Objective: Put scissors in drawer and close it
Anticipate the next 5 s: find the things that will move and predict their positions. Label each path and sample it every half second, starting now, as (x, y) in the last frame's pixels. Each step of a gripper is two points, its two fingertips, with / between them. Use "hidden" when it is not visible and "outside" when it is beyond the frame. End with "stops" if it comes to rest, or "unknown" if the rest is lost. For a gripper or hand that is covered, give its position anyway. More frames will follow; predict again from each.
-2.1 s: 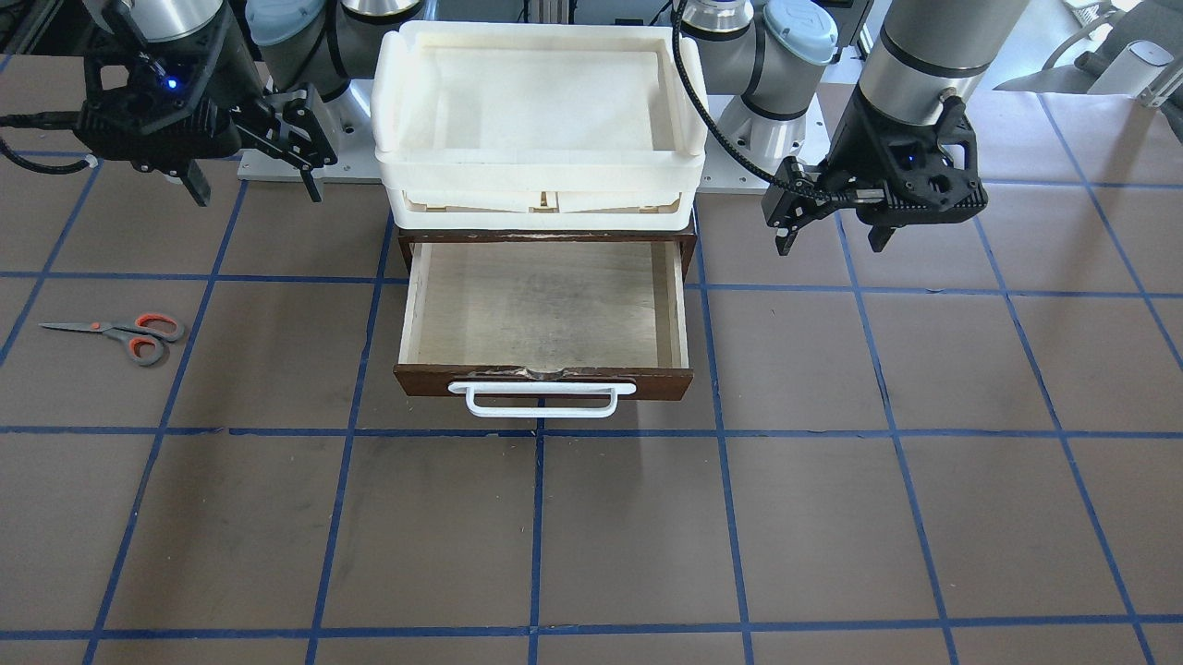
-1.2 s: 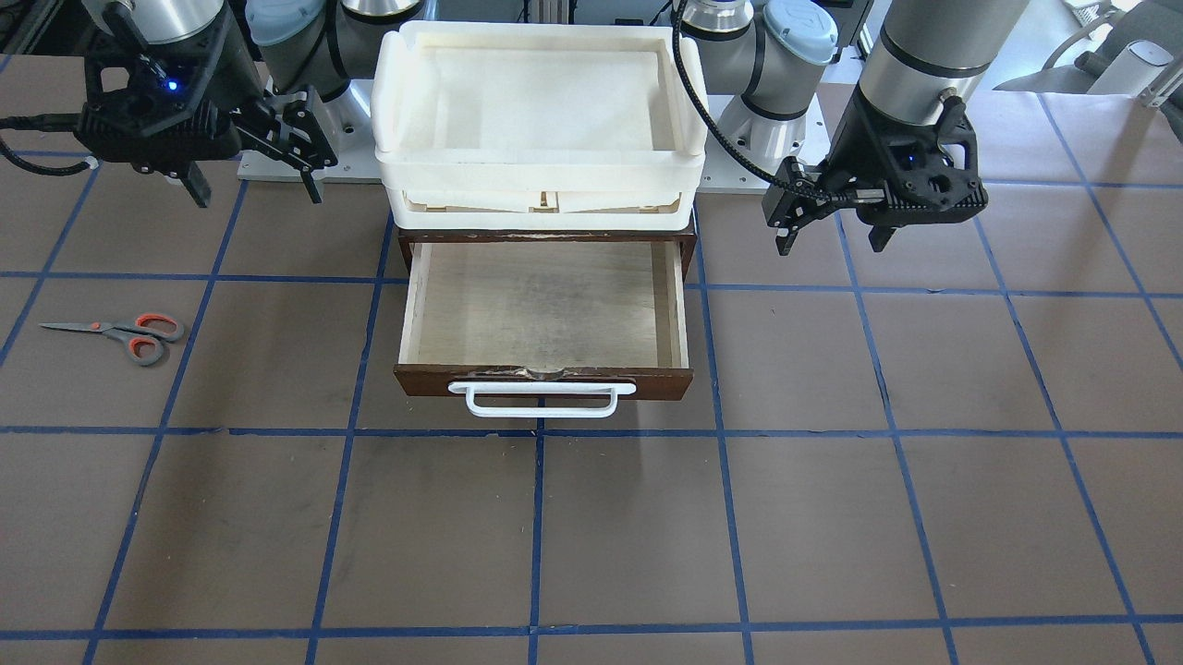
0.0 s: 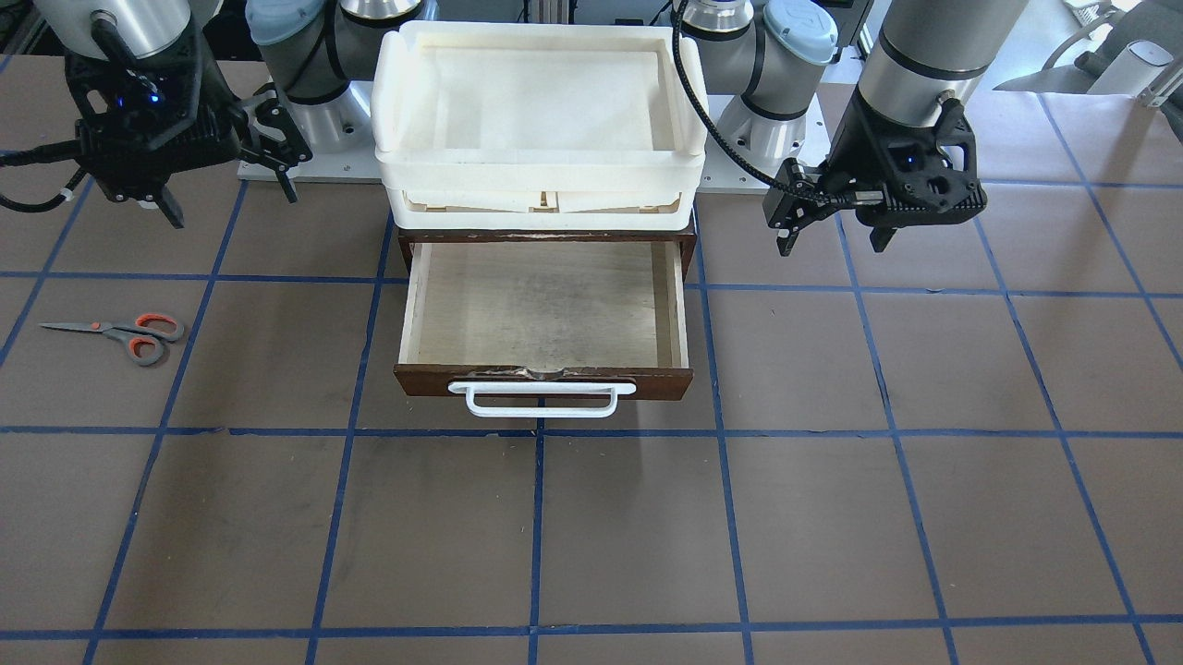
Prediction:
left gripper: (177, 227)/(294, 201) (132, 246)/(228, 201) (88, 266)/(164, 204) (58, 293)/(114, 229) (66, 322)/(107, 262) (79, 336)/(116, 280) (88, 342)/(125, 288) (97, 347)/(132, 297) (101, 349)/(134, 304) stops

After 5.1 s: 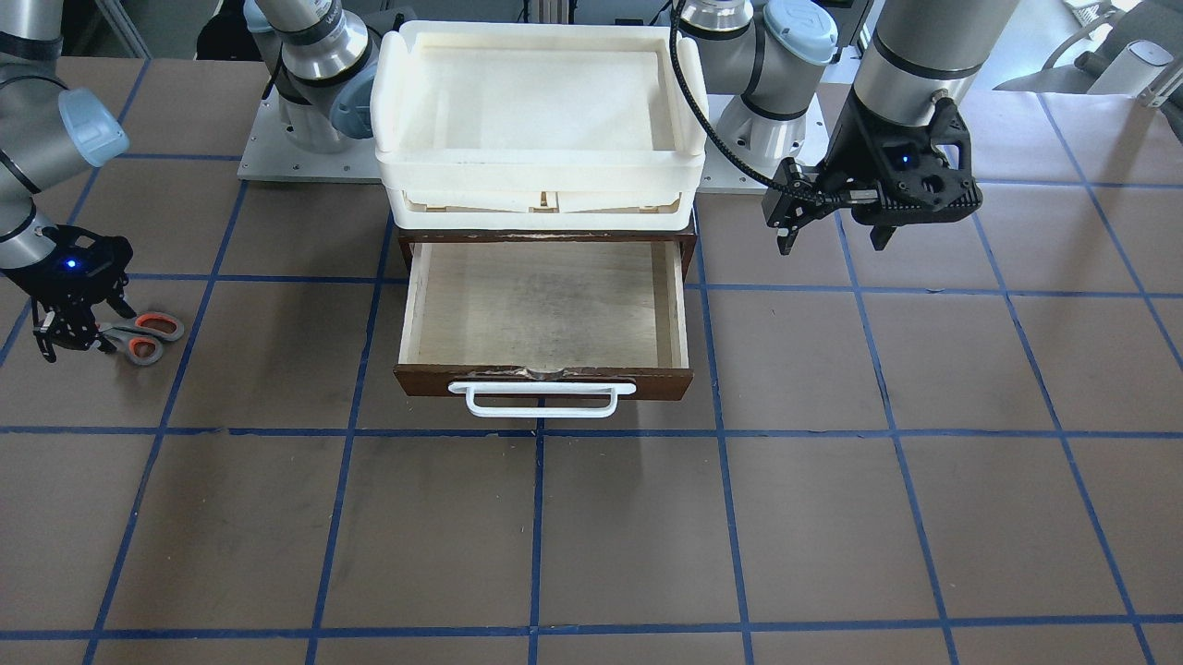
scissors with orange-grey handles: (126, 334) (124, 338) (121, 339) (107, 340) (83, 341) (71, 341) (219, 325) (367, 309) (509, 295) (548, 320) (555, 325)
left gripper: (105, 349)/(131, 312) (110, 344)/(123, 326) (110, 344)/(120, 328) (94, 345)/(104, 330) (67, 347)/(77, 331) (51, 348)/(62, 332) (198, 334)/(207, 319) (346, 320)/(352, 306) (487, 308)/(491, 295) (533, 330)/(534, 317) (543, 337)/(545, 323)

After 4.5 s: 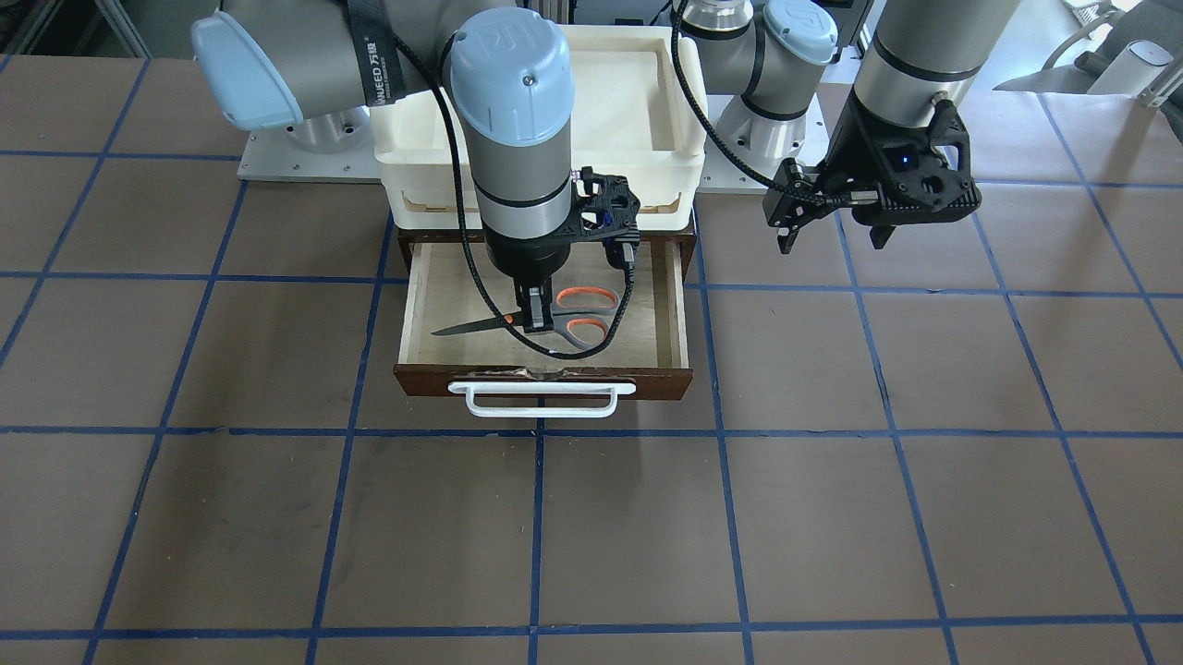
left gripper: (534, 331)/(536, 318) (544, 337)/(546, 323) (553, 343)/(555, 329) (558, 342)/(559, 327) (564, 340)/(564, 326) (566, 346)/(566, 328) (565, 352)/(565, 328) (552, 349)/(557, 319) (477, 325)/(516, 290) (402, 300)/(475, 261) (332, 277)/(436, 235)

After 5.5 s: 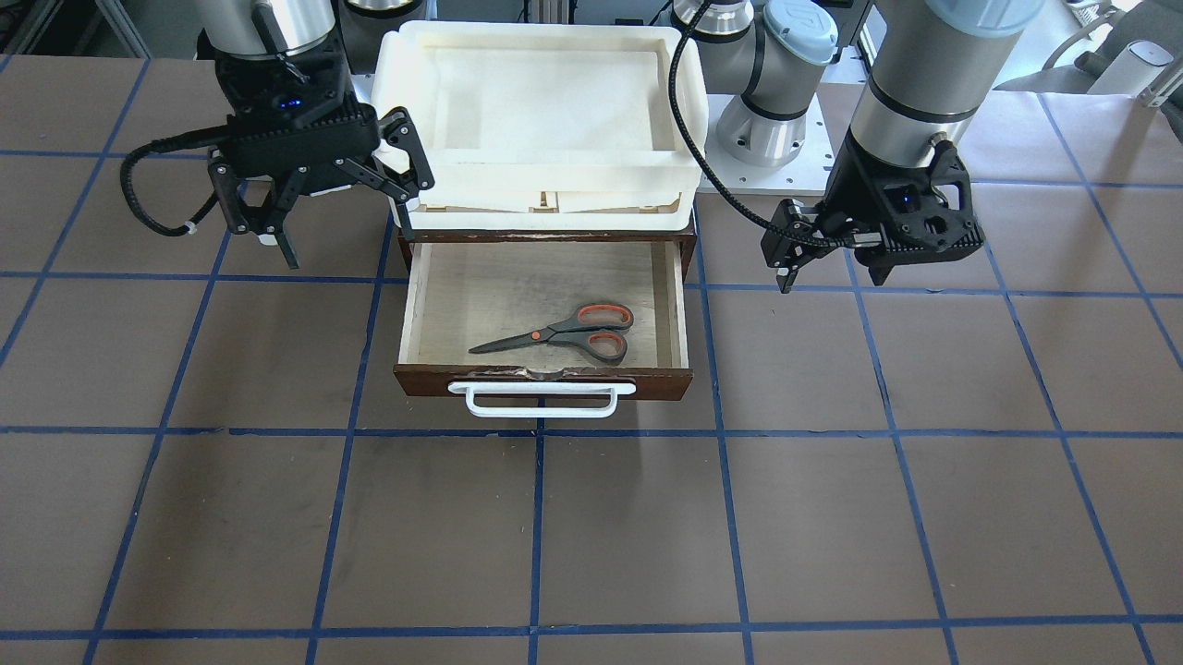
left gripper: (292, 264)/(407, 225) (270, 208)/(384, 186) (253, 185)/(365, 174) (239, 183)/(348, 178) (235, 186)/(344, 182) (235, 191)/(344, 187) (235, 196)/(344, 194) (234, 206)/(343, 204) (227, 231)/(340, 229) stops
right gripper: (784, 290)/(878, 284) (743, 329)/(840, 328) (691, 378)/(789, 378) (631, 432)/(730, 432) (591, 452)/(691, 452) (562, 457)/(662, 457) (560, 448)/(659, 448) (559, 438)/(656, 438) (560, 426)/(658, 426) (562, 418)/(659, 418) (564, 408)/(660, 408)

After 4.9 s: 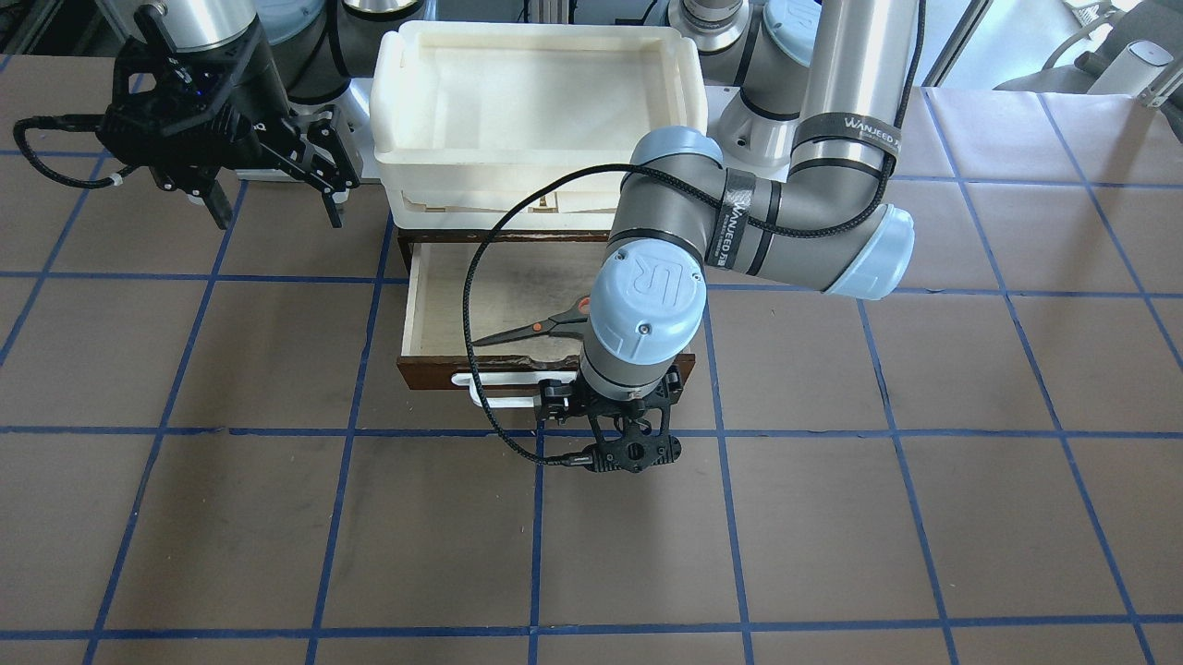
scissors with orange-grey handles: (567, 325) (568, 314) (569, 303) (569, 293) (569, 286) (569, 282) (569, 281) (569, 279) (570, 274) (571, 268) hidden
wooden drawer with white handle: (547, 314) (548, 304) (549, 295) (549, 286) (549, 278) (549, 274) (549, 272) (549, 270) (550, 266) (551, 259) (550, 250)
right gripper: (564, 410)/(660, 410) (563, 398)/(659, 398) (562, 386)/(658, 386) (563, 375)/(659, 375) (566, 366)/(661, 366) (566, 361)/(660, 361) (563, 358)/(658, 358) (561, 356)/(655, 356) (561, 350)/(655, 350) (562, 341)/(656, 341) (560, 329)/(653, 329)

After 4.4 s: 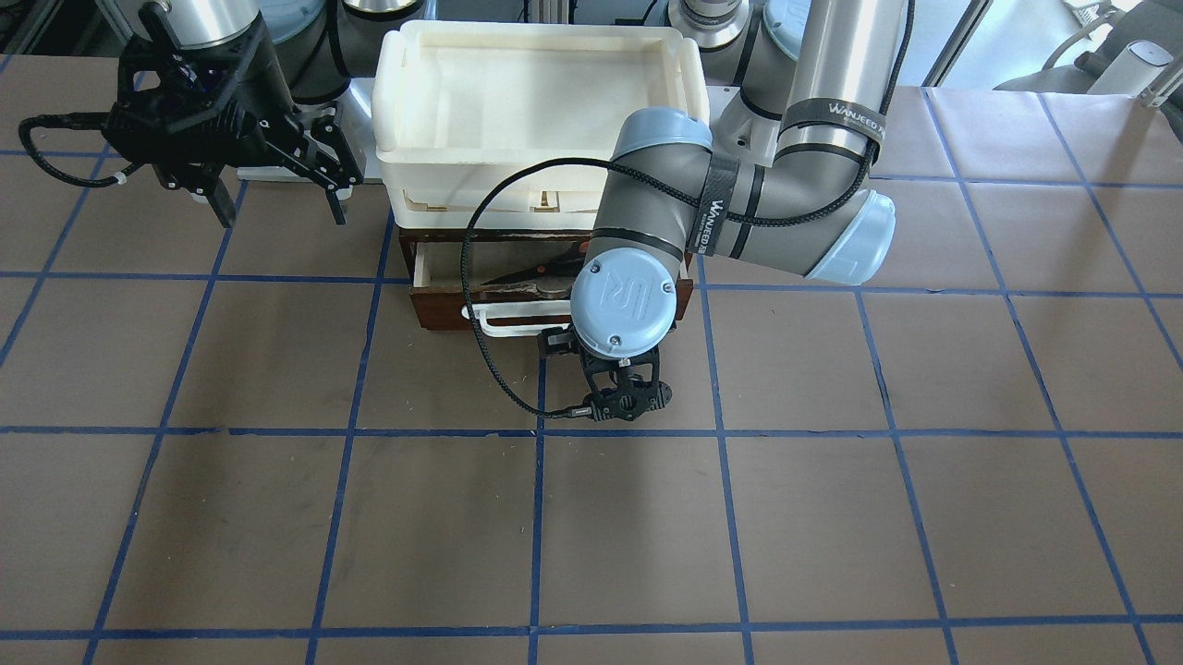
wooden drawer with white handle: (551, 260) (550, 252) (549, 244) (549, 238) (549, 235) stops
right gripper: (562, 344)/(656, 344) (560, 332)/(654, 332) (559, 320)/(652, 320) (558, 312)/(651, 312) (558, 307)/(651, 307) (563, 304)/(655, 304) (567, 301)/(660, 301) (624, 336)/(721, 337) (683, 372)/(783, 374) (732, 372)/(836, 376) (759, 342)/(864, 350)

